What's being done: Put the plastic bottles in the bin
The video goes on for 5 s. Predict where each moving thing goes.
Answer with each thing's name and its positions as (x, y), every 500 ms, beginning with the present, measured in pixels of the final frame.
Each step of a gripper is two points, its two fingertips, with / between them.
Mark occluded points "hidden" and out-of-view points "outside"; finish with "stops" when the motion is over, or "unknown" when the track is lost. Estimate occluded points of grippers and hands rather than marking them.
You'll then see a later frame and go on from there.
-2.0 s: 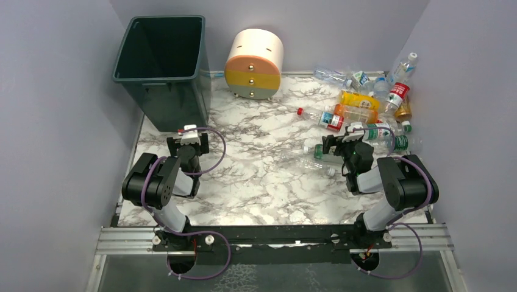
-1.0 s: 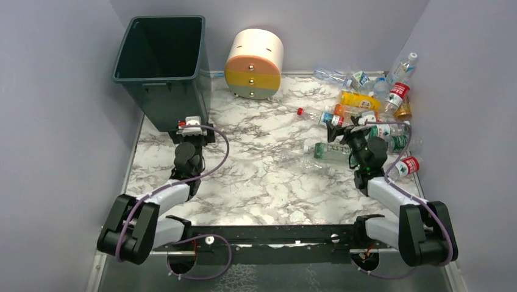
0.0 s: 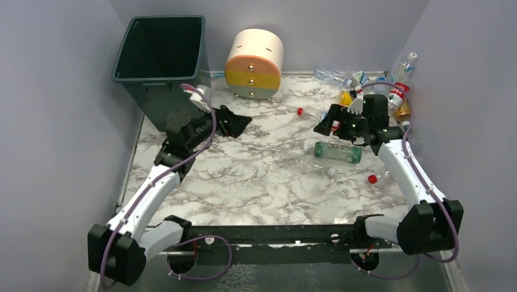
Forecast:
clear plastic bottle with white cap: (314, 165) (314, 165) (314, 165) (312, 168) (310, 170) (307, 171) (303, 165) (291, 145) (284, 142) (279, 141) (276, 141)
left gripper: (223, 106)/(251, 119) (273, 125)/(286, 150) (269, 128)/(279, 154) (267, 126)/(277, 151) (264, 123)/(276, 149) (261, 121)/(275, 147) (255, 121)/(274, 147) (245, 119)/(270, 143) (236, 112)/(268, 133) (236, 110)/(269, 129) (239, 109)/(272, 128)
right gripper: (314, 130)/(333, 105) (314, 140)/(333, 113) (294, 155)/(298, 127) (295, 161)/(295, 134) (297, 168)/(292, 142) (298, 173)/(290, 147) (295, 170)/(291, 143) (285, 156)/(288, 127) (276, 149)/(286, 119) (269, 148)/(283, 116) (266, 149)/(280, 115)

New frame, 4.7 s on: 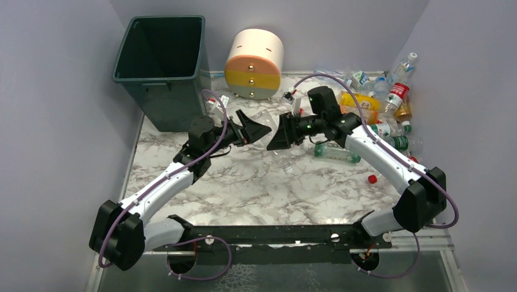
clear plastic bottle with white cap: (277, 141) (275, 141) (269, 129) (232, 95) (174, 52) hidden hidden hidden hidden hidden hidden
left gripper: (239, 111)/(271, 129) (240, 109)/(272, 127) (239, 98)/(271, 117) (208, 68)/(232, 88) (155, 31)/(167, 51) (129, 14)/(143, 36) (119, 13)/(146, 34) (156, 24)/(186, 45) (211, 72)/(234, 92) (228, 93)/(246, 116) (230, 95)/(248, 118)
right gripper: (267, 149)/(281, 116) (266, 149)/(279, 116) (267, 149)/(282, 116) (271, 150)/(286, 117) (275, 152)/(289, 120) (280, 152)/(292, 122) (285, 151)/(295, 121) (311, 141)/(319, 113) (314, 143)/(310, 116) (312, 151)/(302, 127) (310, 158)/(300, 134)

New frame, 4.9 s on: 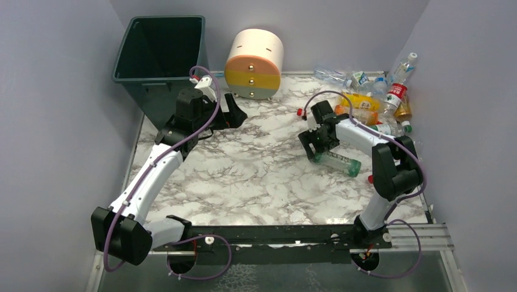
green-tinted bottle with white cap: (334, 161) (331, 162) (302, 141) (281, 123) (264, 124) (264, 122) (264, 123) (260, 113) (250, 83) (239, 54) (217, 35)
left gripper: (229, 94)/(247, 117) (233, 98)/(250, 121) (241, 114)/(260, 137) (257, 125)/(272, 146) (265, 127)/(278, 146) (264, 128)/(276, 145) (263, 128)/(275, 146) (259, 118)/(271, 136) (252, 91)/(263, 110) (244, 64)/(254, 83) (223, 44)/(234, 65)
right gripper: (311, 159)/(300, 136) (309, 157)/(301, 131) (282, 128)/(291, 99) (267, 103)/(289, 77) (252, 104)/(278, 80) (251, 102)/(281, 78) (251, 104)/(281, 79) (255, 113)/(285, 86) (271, 136)/(298, 109) (287, 160)/(311, 131) (296, 174)/(317, 145)

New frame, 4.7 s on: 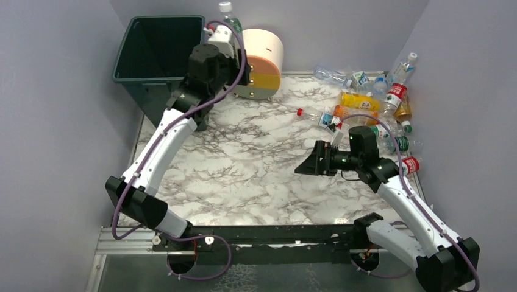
green-tinted bottle with white cap: (234, 40) (202, 31) (170, 22) hidden hidden hidden hidden hidden hidden hidden hidden
red-capped bottle with blue and red label: (326, 120) (326, 120) (326, 120) (326, 120) (326, 120) (326, 120) (326, 120) (326, 122) (324, 129) (317, 138) (310, 139)
left gripper: (241, 51)/(250, 70) (208, 37)/(220, 60) (175, 24)/(189, 50) (185, 37)/(202, 63) (207, 58)/(227, 82) (229, 78)/(251, 102) (238, 105)/(256, 130) (240, 106)/(257, 131) (246, 109)/(262, 134) (253, 112)/(266, 138) (258, 117)/(271, 143)
right gripper: (295, 171)/(317, 142) (296, 177)/(317, 147) (298, 183)/(318, 152) (299, 167)/(315, 137) (301, 145)/(311, 117) (303, 124)/(307, 96) (305, 113)/(296, 89) (308, 116)/(300, 92) (306, 127)/(299, 103) (304, 134)/(301, 109) (297, 133)/(303, 106)

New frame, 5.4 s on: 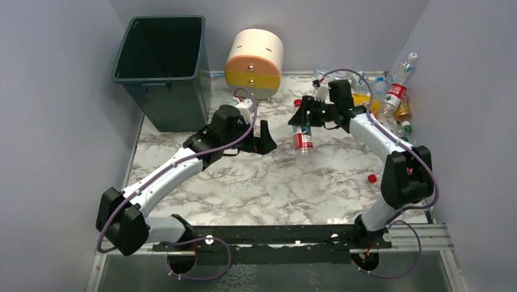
red-capped bottle with blue and red label: (302, 132) (288, 130) (284, 129) (282, 128) (281, 126) (280, 113) (267, 85) (232, 41) (194, 20) (164, 32) (180, 74)
left gripper: (264, 121)/(277, 146) (276, 125)/(288, 150) (278, 127)/(290, 150) (277, 128)/(289, 149) (277, 127)/(289, 147) (276, 115)/(288, 139) (264, 89)/(276, 113) (231, 43)/(245, 66) (193, 19)/(208, 43) (165, 21)/(182, 49) (171, 28)/(189, 59)
right gripper: (288, 123)/(305, 97) (276, 122)/(290, 96) (273, 121)/(285, 95) (272, 121)/(283, 94) (273, 118)/(283, 91) (277, 108)/(298, 83) (287, 108)/(312, 86) (289, 120)/(310, 98) (287, 126)/(307, 102) stops

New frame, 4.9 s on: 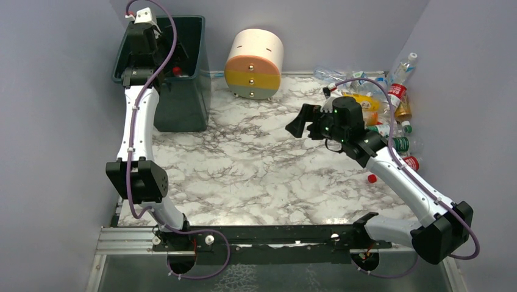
orange plastic bottle: (359, 115) (359, 115) (359, 115) (356, 116) (356, 116) (355, 119) (355, 119) (355, 119) (354, 146) (363, 152) (364, 154)
red-capped bottle with red label: (397, 169) (397, 169) (397, 169) (397, 169) (397, 169) (397, 169) (397, 169) (397, 170) (401, 181) (403, 194) (404, 199)
left gripper: (169, 27)/(187, 58) (198, 46)/(217, 74) (233, 68)/(250, 93) (254, 107)/(266, 134) (256, 109)/(268, 136) (260, 111)/(271, 138) (264, 112)/(274, 139) (267, 113)/(276, 140) (267, 113)/(276, 140) (270, 115)/(279, 142) (275, 115)/(284, 142)
right gripper: (285, 128)/(304, 104) (307, 122)/(323, 97) (332, 114)/(346, 90) (333, 99)/(343, 75) (331, 102)/(341, 79) (331, 109)/(339, 85) (321, 123)/(330, 98) (327, 96)/(336, 71) (330, 119)/(338, 96) (336, 122)/(348, 98) (343, 135)/(355, 112)

